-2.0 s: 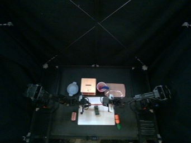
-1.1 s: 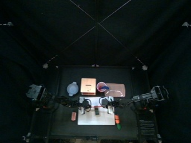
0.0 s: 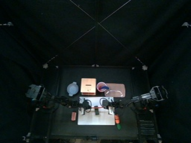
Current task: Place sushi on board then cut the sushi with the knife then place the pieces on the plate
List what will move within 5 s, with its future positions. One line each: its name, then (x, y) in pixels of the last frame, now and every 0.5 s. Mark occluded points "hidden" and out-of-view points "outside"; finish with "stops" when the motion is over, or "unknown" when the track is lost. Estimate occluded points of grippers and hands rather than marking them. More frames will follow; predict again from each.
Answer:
dark green sushi piece: (96, 107) (96, 107) (96, 107) (96, 107) (96, 107) (96, 106) (96, 104) stops

